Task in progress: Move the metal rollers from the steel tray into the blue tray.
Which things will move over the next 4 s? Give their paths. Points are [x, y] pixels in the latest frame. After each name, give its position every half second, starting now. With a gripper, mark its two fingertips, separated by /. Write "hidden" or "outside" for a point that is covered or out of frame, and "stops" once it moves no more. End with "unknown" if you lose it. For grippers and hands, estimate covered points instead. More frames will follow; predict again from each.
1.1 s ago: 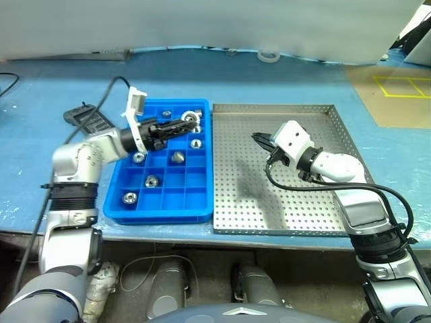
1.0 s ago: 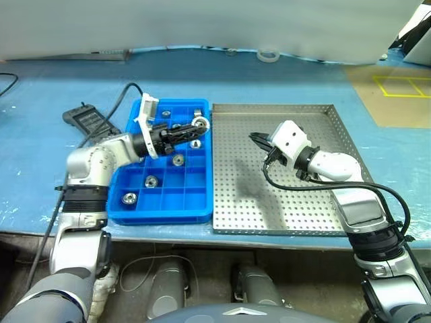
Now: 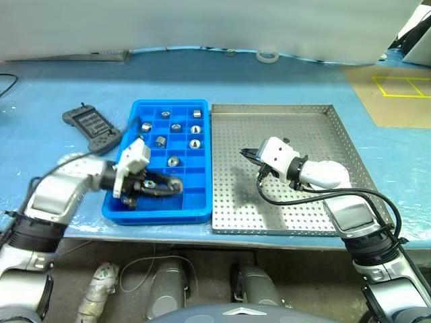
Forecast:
metal roller: [174, 185] [172, 194] [180, 186] [189, 180] [192, 180] [197, 181] [204, 180] stops
left gripper: [178, 180]/[177, 192] [176, 190]/[175, 201] [184, 182]/[184, 191] [193, 173]/[196, 184] [178, 139]/[187, 155] [146, 116]/[158, 130] [135, 140]/[147, 154] [136, 139]/[148, 154] [151, 139]/[163, 155]

